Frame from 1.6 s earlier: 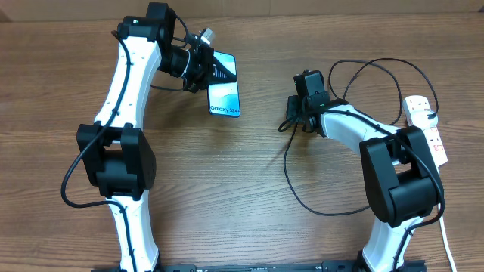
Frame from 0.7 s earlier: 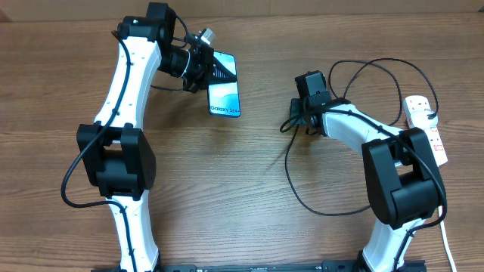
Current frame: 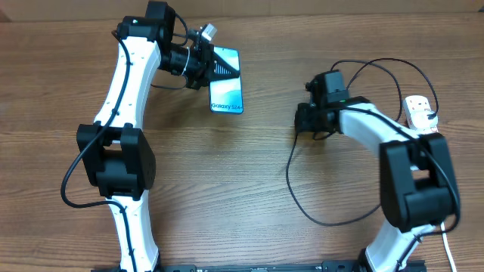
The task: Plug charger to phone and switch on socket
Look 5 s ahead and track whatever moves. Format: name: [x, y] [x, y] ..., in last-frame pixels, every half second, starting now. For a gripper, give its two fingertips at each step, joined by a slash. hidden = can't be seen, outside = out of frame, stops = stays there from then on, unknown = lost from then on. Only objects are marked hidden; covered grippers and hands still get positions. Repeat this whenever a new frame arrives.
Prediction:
Galaxy S24+ smartphone: [225, 80] [228, 70] [231, 59] [238, 56] [241, 54] [240, 49] [238, 43] [238, 38] stops
black charger cable plug: [299, 124] [289, 120] [278, 117] [264, 111] [250, 102] [247, 93] [249, 85] [251, 78] stops
robot's left gripper: [237, 74]/[237, 74] [244, 51]/[244, 51] [244, 51]/[244, 51] [249, 49]/[249, 49] [250, 49]/[250, 49] [256, 41]/[256, 41] [247, 32]/[247, 32] stops
robot's right gripper: [298, 122]/[298, 122] [280, 124]/[280, 124] [277, 124]/[277, 124] [272, 108]/[272, 108] [251, 111]/[251, 111] [249, 94]/[249, 94] [253, 88]/[253, 88] stops

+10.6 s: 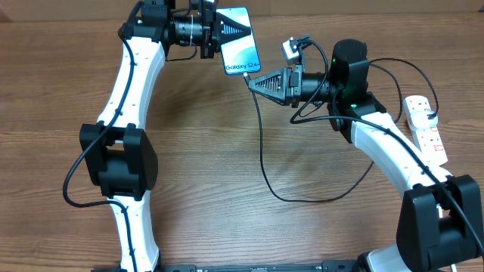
robot's right gripper: [251, 85]/[251, 85] [251, 85]/[251, 85] [251, 85]/[251, 85] [251, 85]/[251, 85] [252, 84]/[252, 84] [252, 82]/[252, 82] [247, 81]/[247, 81] [241, 79]/[241, 79] [244, 88]/[244, 88] [245, 88]/[245, 88] [249, 84]/[249, 84]

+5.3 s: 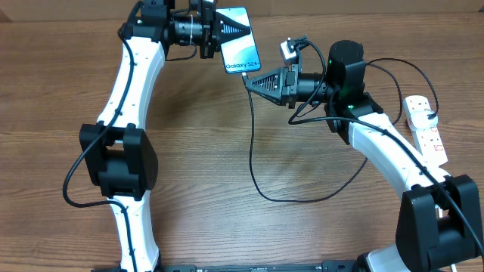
Galaxy S24+ smartphone: [238, 40] [238, 40] [238, 41] [237, 39] [234, 38] [233, 38] [233, 37] [235, 39] [235, 44] [216, 54] [193, 62]
black charger cable plug: [246, 79] [246, 79] [246, 79] [245, 77] [240, 76] [239, 75] [239, 74] [241, 76] [243, 86] [247, 106] [253, 115]
robot's left gripper: [248, 33]/[248, 33] [248, 33]/[248, 33] [248, 33]/[248, 33] [247, 32]/[247, 32] [243, 31]/[243, 31] [243, 31]/[243, 31] [243, 30]/[243, 30] [250, 34]/[250, 34] [244, 33]/[244, 33] [223, 57]/[223, 57] [216, 54]/[216, 54]
robot's right gripper: [249, 84]/[249, 84] [248, 84]/[248, 84] [249, 83]/[249, 83] [249, 81]/[249, 81] [244, 79]/[244, 79] [242, 79]/[242, 79] [242, 77]/[242, 77] [249, 71]/[249, 71] [245, 96]/[245, 96] [249, 117]/[249, 117] [259, 120]/[259, 120]

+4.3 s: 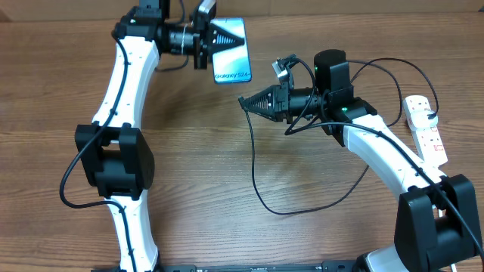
Galaxy S24+ smartphone: [230, 51] [196, 59] [203, 65] [218, 70] [221, 70] [218, 67] [213, 63] stops
black charger cable plug: [242, 102] [253, 111] [245, 119] [234, 123] [227, 117] [223, 112] [219, 107] [216, 105] stops
robot's left gripper: [240, 47]/[240, 46] [200, 52]/[200, 51] [233, 61]/[233, 61] [234, 61]/[234, 61] [236, 62]/[236, 62] [229, 56]/[229, 56] [224, 52]/[224, 52] stops
robot's right gripper: [245, 106]/[245, 106] [259, 121]/[259, 121] [248, 130]/[248, 130] [234, 132]/[234, 132] [229, 121]/[229, 121] [231, 110]/[231, 110] [222, 114]/[222, 114] [221, 112]/[221, 112] stops

